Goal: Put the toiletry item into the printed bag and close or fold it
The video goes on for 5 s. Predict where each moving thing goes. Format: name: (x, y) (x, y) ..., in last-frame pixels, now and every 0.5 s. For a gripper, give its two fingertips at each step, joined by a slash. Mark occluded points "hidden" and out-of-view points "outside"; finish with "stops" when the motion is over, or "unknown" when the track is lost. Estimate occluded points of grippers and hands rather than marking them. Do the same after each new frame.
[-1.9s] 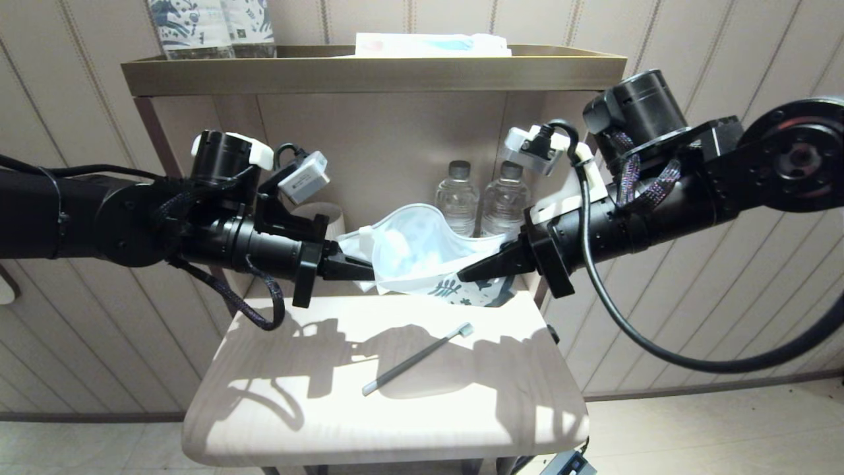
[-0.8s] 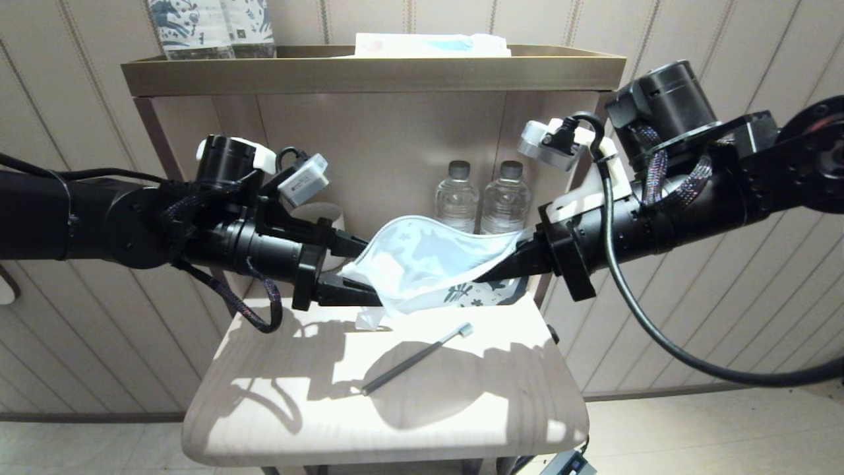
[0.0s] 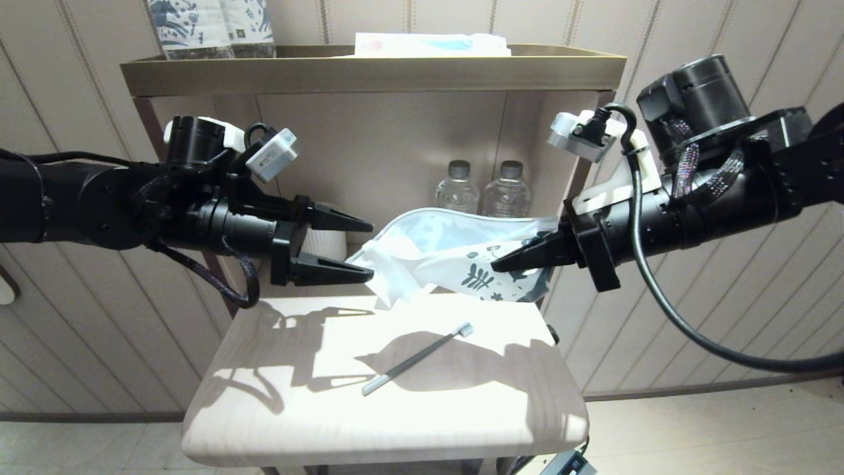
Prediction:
robot's left gripper: (369, 228)/(369, 273) (370, 233)/(369, 279) (384, 243)/(382, 291) (390, 252)/(388, 303) (391, 252)/(389, 302) (391, 260)/(390, 289) (390, 274)/(390, 275) stops
robot's right gripper: (495, 264)/(496, 262) (495, 259)/(495, 257) (490, 260)/(490, 259) (491, 253)/(492, 252) (494, 252)/(494, 250) (493, 254)/(493, 253) (493, 253)/(493, 252) (494, 253)/(495, 251) (495, 256)/(496, 252) (498, 266)/(498, 264) (511, 270)/(512, 268)

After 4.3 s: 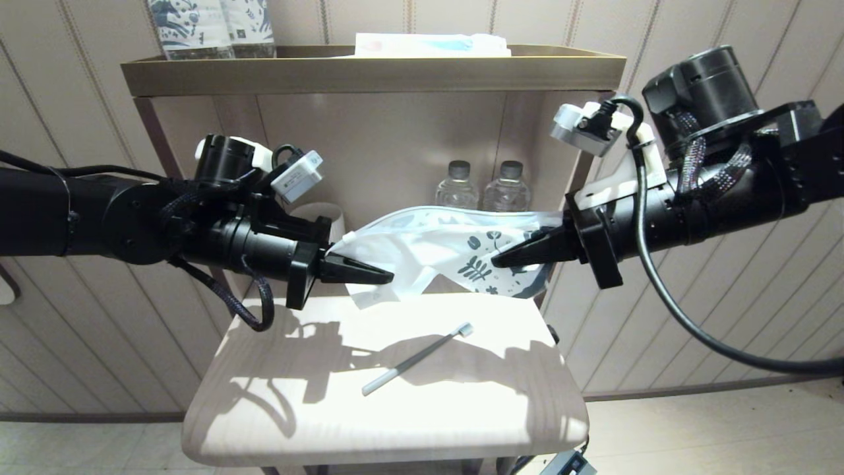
white leaf-printed bag: (442, 252) (447, 258) (451, 260) (442, 238) (421, 212) (390, 183) (409, 206) (411, 260) (407, 297) (394, 276) (382, 256)
robot's left gripper: (389, 274)/(389, 275) (390, 270)/(390, 271) (390, 270)/(390, 271) (389, 265)/(389, 266) (341, 212)/(341, 212) (322, 199)/(322, 200) (348, 224)/(348, 225) (371, 281)/(371, 282) (331, 316)/(331, 318) (322, 279)/(322, 280) (323, 275)/(323, 276)
robot's right gripper: (495, 259)/(496, 257) (512, 270)/(512, 268) (508, 276)/(509, 270) (502, 298)/(508, 266) (509, 329)/(517, 284) (503, 352)/(512, 301) (498, 358)/(509, 307) (501, 362)/(511, 309) (505, 380)/(513, 322) (473, 389)/(499, 338) (429, 382)/(471, 340)

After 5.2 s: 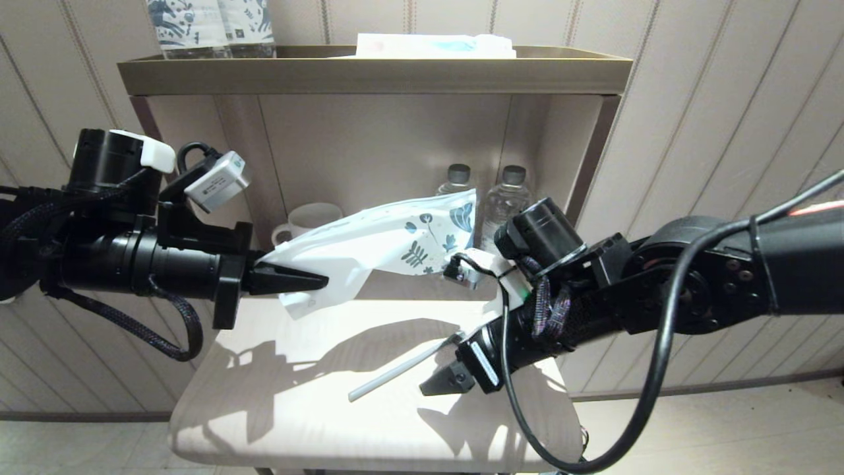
white leaf-printed bag: (377, 248) (366, 250) (357, 251) (350, 253) (344, 257) stops
gray toothbrush: (407, 367) (402, 362) (395, 357) stops
robot's right gripper: (421, 391)/(463, 348) (405, 386)/(448, 345) (391, 364)/(436, 329) (380, 348)/(427, 314) (377, 352)/(426, 316) (375, 361)/(429, 320) (375, 358)/(429, 317) (387, 342)/(442, 304) (389, 354)/(446, 315) (367, 348)/(432, 319) (366, 350)/(436, 326)

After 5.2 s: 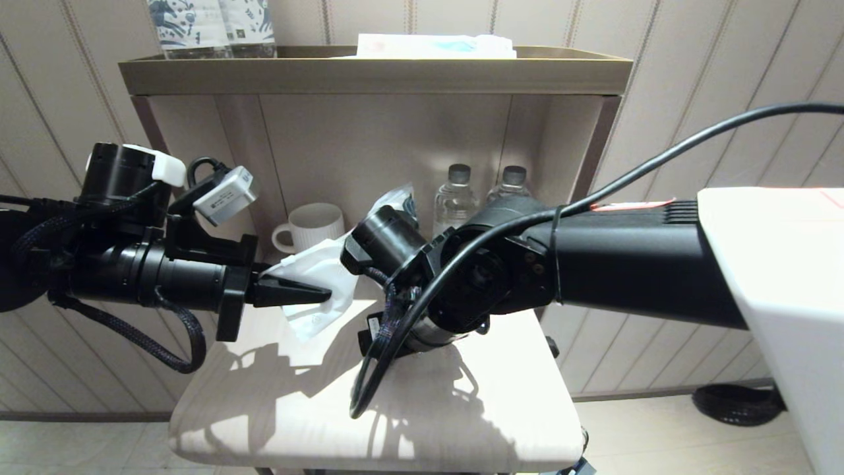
gray toothbrush: (390, 352) (402, 357) (405, 359) stops
robot's right gripper: (366, 350)/(437, 329) (378, 362)/(450, 342) (390, 358)/(442, 344) (415, 349)/(417, 348) (423, 341)/(425, 341) (439, 319)/(441, 318) (426, 343)/(429, 342) (439, 356)/(441, 355) (407, 378)/(451, 357) (382, 401)/(442, 371) (394, 396)/(428, 379)

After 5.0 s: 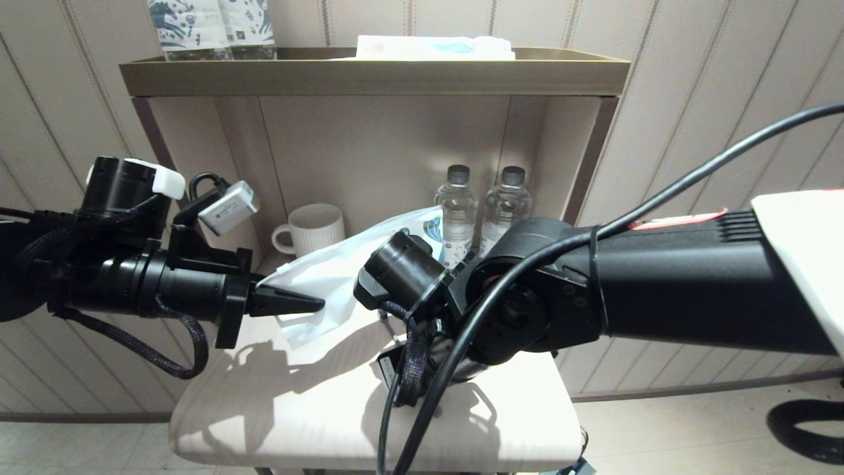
white leaf-printed bag: (352, 269) (353, 270) (355, 268) (368, 259) (392, 261) (416, 284) (430, 284) (432, 286) (433, 286) (436, 289) (440, 297)
gray toothbrush: (410, 363) (410, 363) (423, 361) (478, 339) (531, 307) (542, 290) (549, 309) (547, 306) (549, 298) (549, 294) (534, 299)
robot's left gripper: (321, 298)/(321, 300) (320, 299)/(321, 300) (321, 297)/(322, 298) (327, 285)/(327, 286) (359, 284)/(359, 285) (376, 304)/(376, 305) (384, 296)/(384, 298) (383, 300)/(383, 302) (383, 299)/(384, 301) (386, 304)/(386, 306) (389, 305)/(390, 307)
robot's right gripper: (394, 396)/(428, 379) (411, 388)/(415, 386) (424, 375)/(428, 374) (484, 364)/(488, 362) (585, 316)/(588, 312) (597, 285)/(599, 280) (609, 337)/(610, 331) (607, 333)/(608, 327) (605, 318)/(606, 312) (605, 314)/(607, 309) (590, 316)/(592, 311)

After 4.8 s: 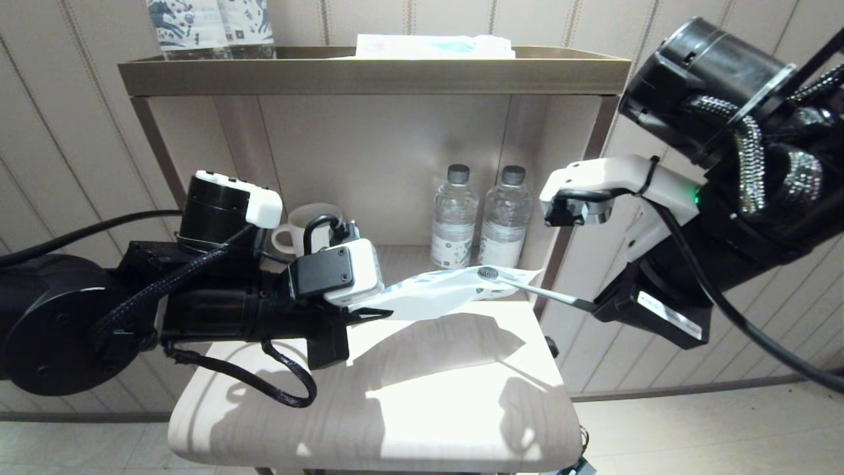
white leaf-printed bag: (439, 292) (440, 305) (442, 318) (415, 314) (415, 312) (413, 311) (412, 310) (414, 309) (415, 309) (409, 327) (410, 336)
gray toothbrush: (546, 293) (516, 308) (485, 323) (439, 310) (436, 313) (446, 321) (456, 326) (449, 315) (442, 305) (438, 314) (431, 321)
robot's left gripper: (389, 304)/(389, 306) (393, 310)/(393, 312) (396, 319)/(396, 321) (395, 325)/(396, 328) (396, 333)/(397, 335) (390, 325)/(390, 327) (386, 325)/(386, 328) (390, 323)/(390, 326) (393, 319)/(393, 321) (404, 347)/(404, 349) (415, 363)/(415, 366)
robot's right gripper: (595, 313)/(597, 308) (574, 324)/(576, 318) (534, 339)/(535, 334) (479, 323)/(480, 318) (472, 327)/(473, 321) (495, 334)/(497, 329) (503, 355)/(504, 349) (482, 337)/(483, 331) (488, 317)/(489, 312) (486, 316)/(487, 311) (482, 322)/(483, 317)

